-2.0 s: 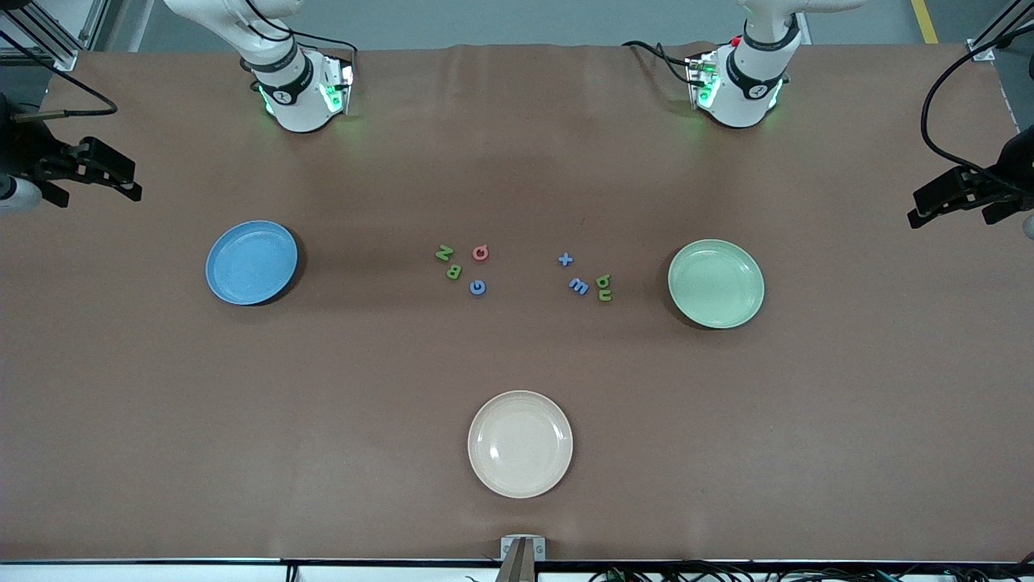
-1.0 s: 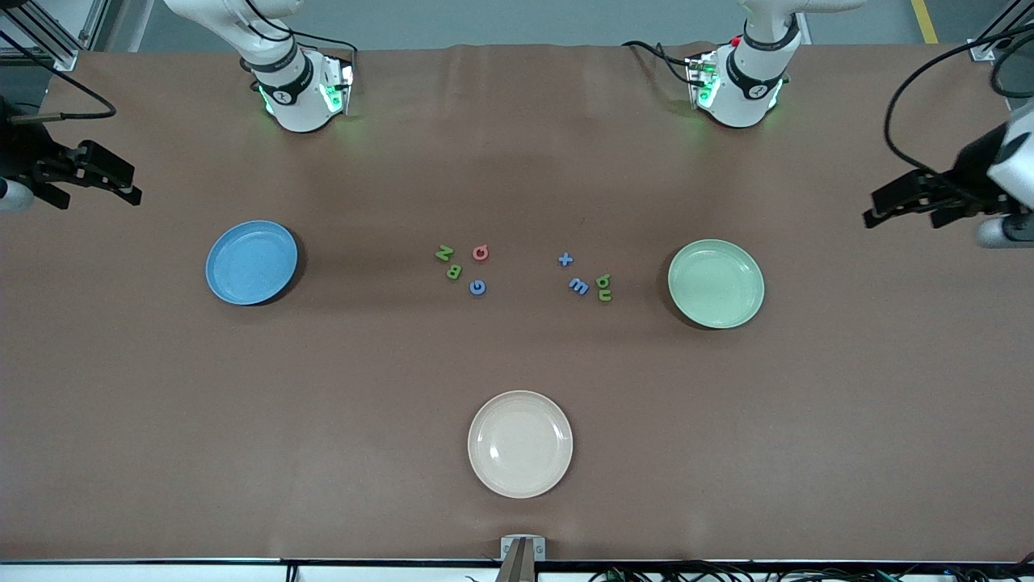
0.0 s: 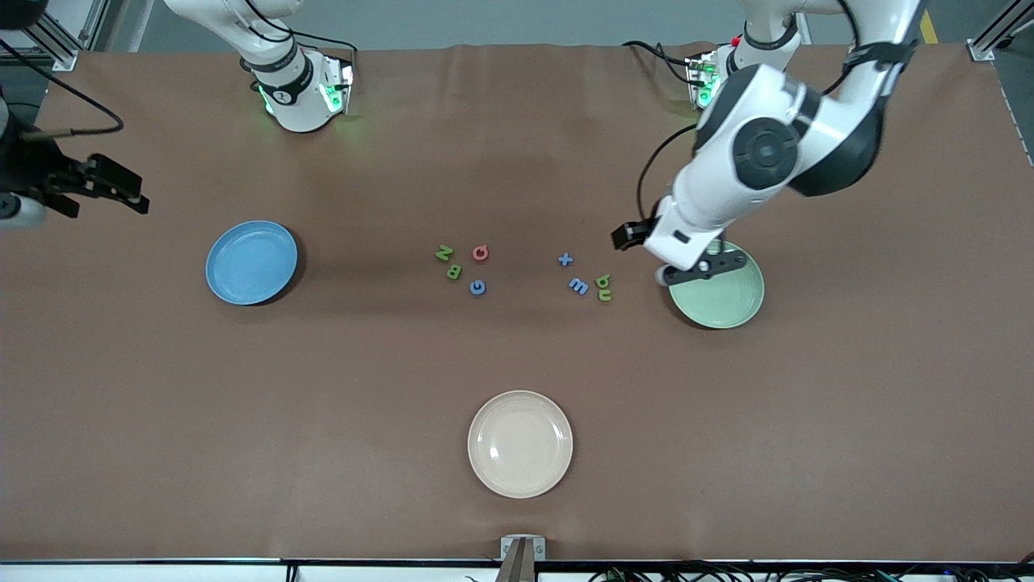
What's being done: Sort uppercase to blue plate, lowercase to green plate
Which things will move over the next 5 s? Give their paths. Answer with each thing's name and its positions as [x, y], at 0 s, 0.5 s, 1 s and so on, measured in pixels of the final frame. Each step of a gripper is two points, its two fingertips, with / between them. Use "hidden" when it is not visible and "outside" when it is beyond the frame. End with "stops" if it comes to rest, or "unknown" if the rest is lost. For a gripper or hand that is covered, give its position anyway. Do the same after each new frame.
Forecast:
robot's left gripper: [624, 246]/[672, 235] [556, 268]/[595, 248] [543, 277]/[576, 253] [549, 269]/[579, 248] [552, 267]/[576, 251] [554, 268]/[576, 253] [552, 265]/[571, 252] [555, 263]/[565, 257] [563, 272]/[572, 266] [624, 270]/[635, 264] [694, 271]/[706, 267]
robot's right gripper: [82, 213]/[146, 209] [137, 267]/[194, 263] [278, 281]/[329, 283] [368, 279]/[415, 285] [424, 282]/[464, 288] [442, 284]/[478, 289] [458, 279]/[491, 284] [459, 282]/[489, 287] [464, 284]/[488, 288] [467, 287]/[482, 289] [403, 293]/[420, 295]

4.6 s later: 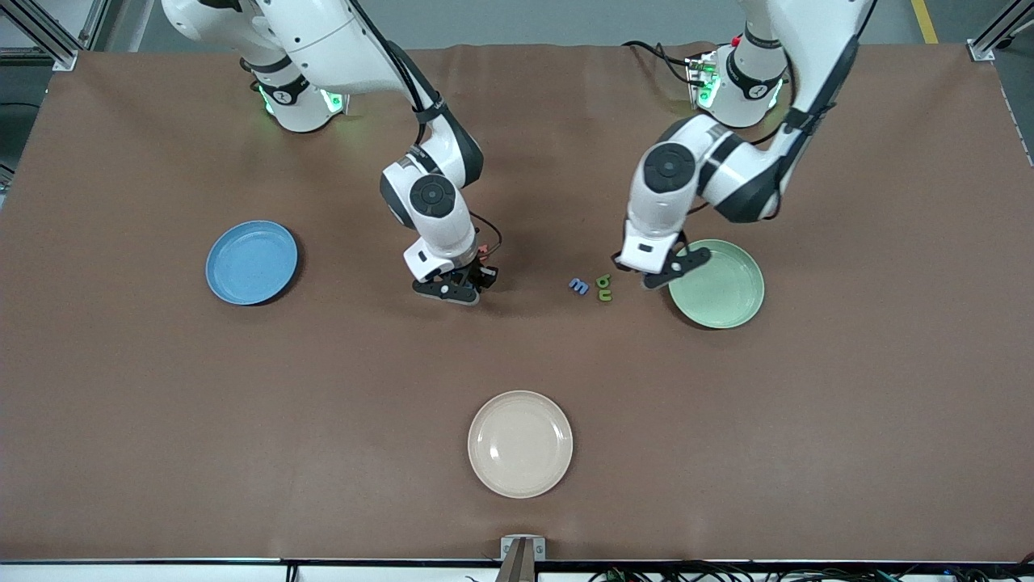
robot's left gripper: [637, 269]/[648, 263] [700, 272]/[711, 268] [690, 261]/[701, 259] [690, 259]/[701, 256] [679, 265]/[711, 258] [625, 271]/[662, 256] [581, 284]/[611, 257] [561, 297]/[586, 268] [567, 295]/[584, 274] stops
robot's right gripper: [463, 287]/[478, 290] [389, 293]/[406, 294] [285, 282]/[301, 280] [275, 265]/[290, 263] [253, 263]/[270, 261] [250, 255]/[290, 252] [338, 240]/[379, 245] [401, 247]/[434, 260] [431, 268]/[457, 282] [438, 268]/[460, 280] [446, 271]/[460, 279]

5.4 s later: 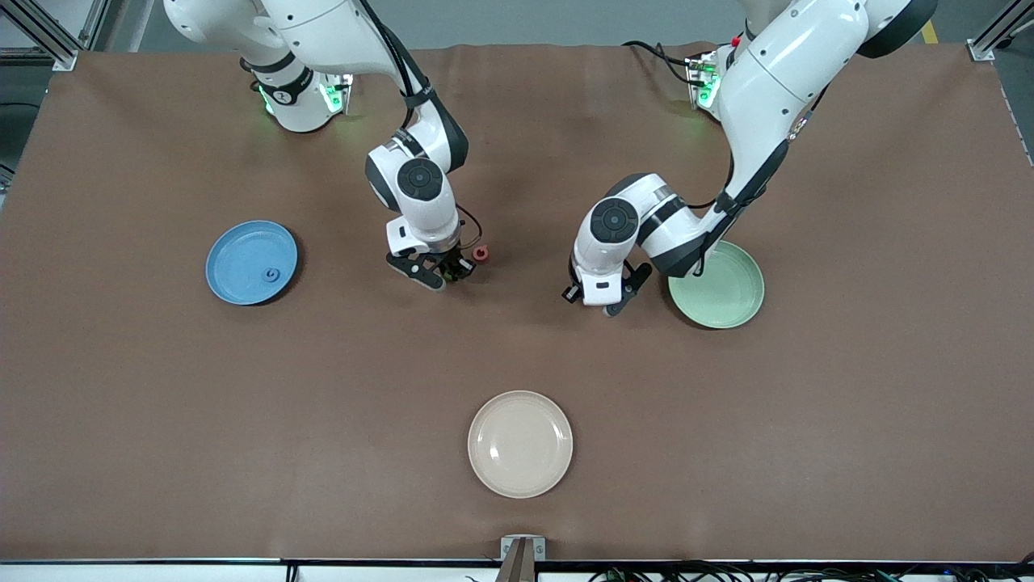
green letter B: [454, 272] hidden hidden hidden [273, 254] stops
robot's left gripper: [578, 292]/[585, 284] [608, 282]/[616, 273] [682, 268]/[693, 262] [714, 275]/[725, 270] [716, 276]/[727, 272] [709, 277]/[734, 269] [666, 275]/[708, 267] [608, 271]/[650, 262] [587, 279]/[624, 265] [582, 285]/[612, 272] [588, 286]/[611, 276]
robot's right gripper: [445, 272]/[456, 277] [391, 270]/[403, 274] [299, 262]/[312, 264] [278, 252]/[290, 252] [256, 250]/[270, 250] [268, 239]/[309, 244] [371, 222]/[410, 235] [410, 245]/[446, 259] [421, 250]/[453, 262] [426, 250]/[454, 260] [433, 251]/[454, 259]

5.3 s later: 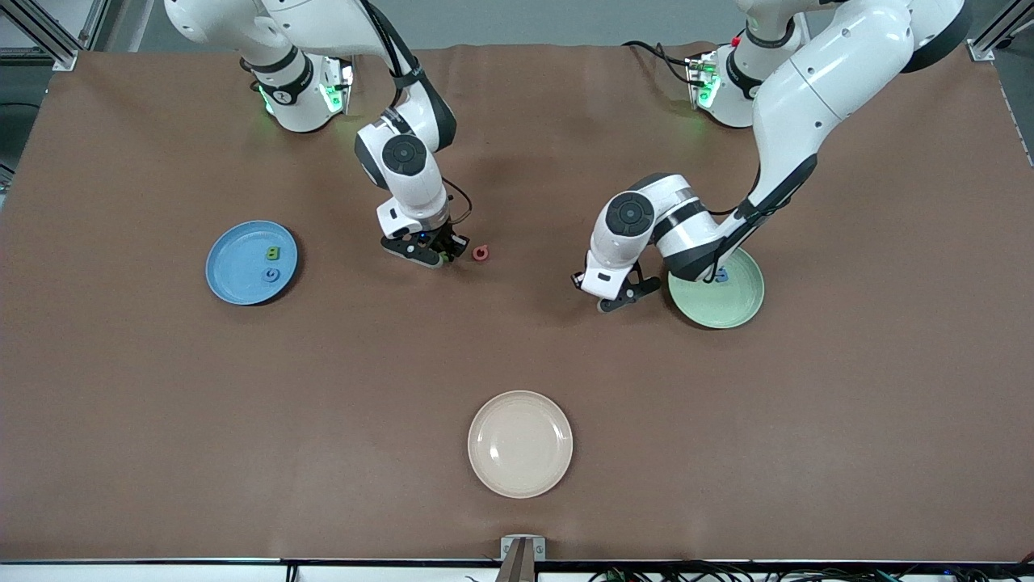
green letter N: [444, 254] hidden hidden hidden [255, 270] stops
robot's left gripper: [590, 286]/[606, 279] [591, 286]/[605, 280] [606, 286]/[619, 279] [668, 286]/[683, 280] [693, 293]/[708, 287] [695, 296]/[709, 291] [681, 298]/[711, 289] [637, 295]/[676, 284] [598, 302]/[635, 285] [596, 308]/[629, 292] [598, 306]/[621, 295]
robot's right gripper: [439, 253]/[452, 258] [400, 247]/[415, 252] [287, 253]/[304, 255] [220, 256]/[237, 256] [202, 255]/[243, 253] [244, 248]/[286, 249] [344, 226]/[386, 236] [410, 227]/[448, 242] [452, 251]/[484, 268] [460, 251]/[489, 266] [465, 249]/[492, 262]

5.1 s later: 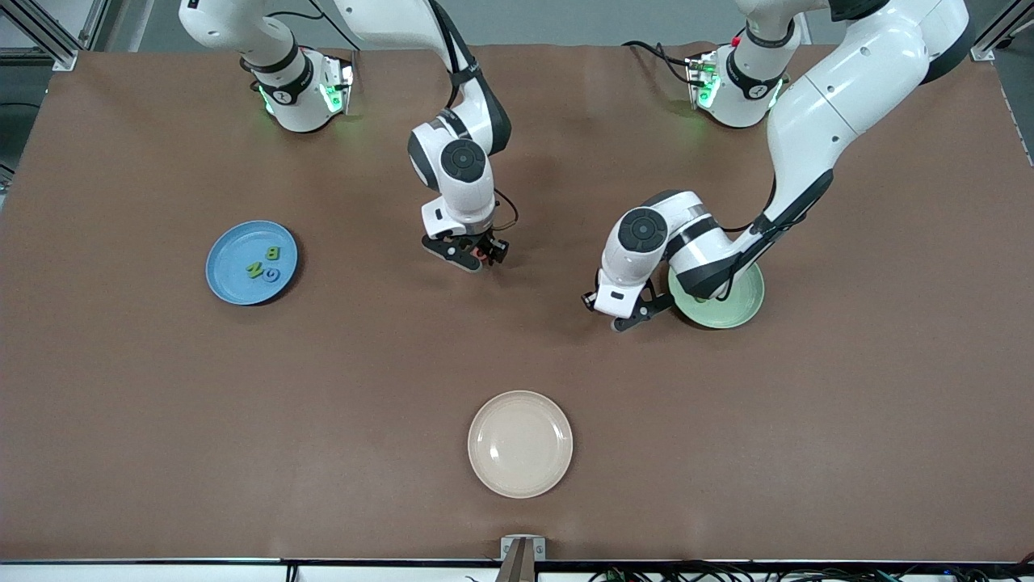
red letter Q: [480, 252] [480, 252] [480, 252] [480, 252] hidden hidden hidden hidden hidden hidden [249, 249]
robot's left gripper: [598, 307]/[618, 297] [602, 307]/[612, 301] [609, 305]/[619, 299] [664, 296]/[675, 291] [716, 302]/[728, 299] [722, 314]/[733, 311] [723, 315]/[736, 312] [712, 322]/[751, 313] [712, 326]/[752, 316] [718, 313]/[759, 309] [747, 294]/[790, 295]
robot's right gripper: [465, 248]/[492, 261] [469, 247]/[493, 259] [471, 249]/[490, 258] [475, 251]/[488, 257] [451, 251]/[465, 258] [364, 245]/[379, 250] [304, 241]/[320, 245] [245, 240]/[261, 242] [238, 241]/[254, 243] [231, 239]/[247, 242] [214, 238]/[254, 245]

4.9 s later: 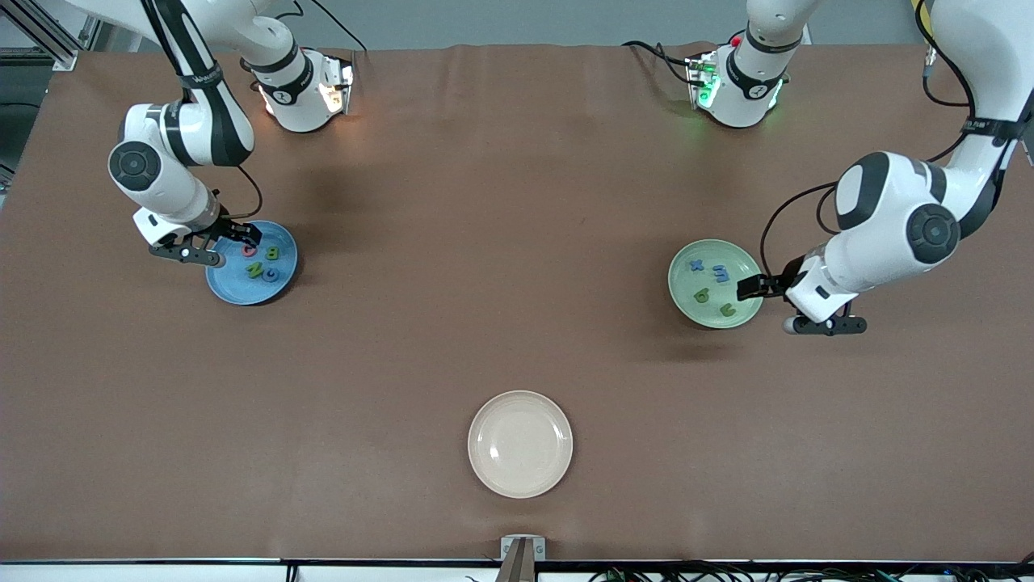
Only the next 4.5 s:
robot's left gripper: [740, 298]/[782, 298] [793, 291]/[839, 291] [875, 269]/[933, 265] [905, 244]/[969, 240] [916, 220]/[981, 213] stops
robot's right gripper: [219, 238]/[253, 244] [197, 233]/[242, 241] [136, 240]/[192, 239] [113, 257]/[172, 257] [68, 239]/[133, 241] [77, 224]/[140, 227] [84, 228]/[145, 228] [89, 226]/[150, 224] [86, 220]/[148, 217] [84, 217]/[146, 215]

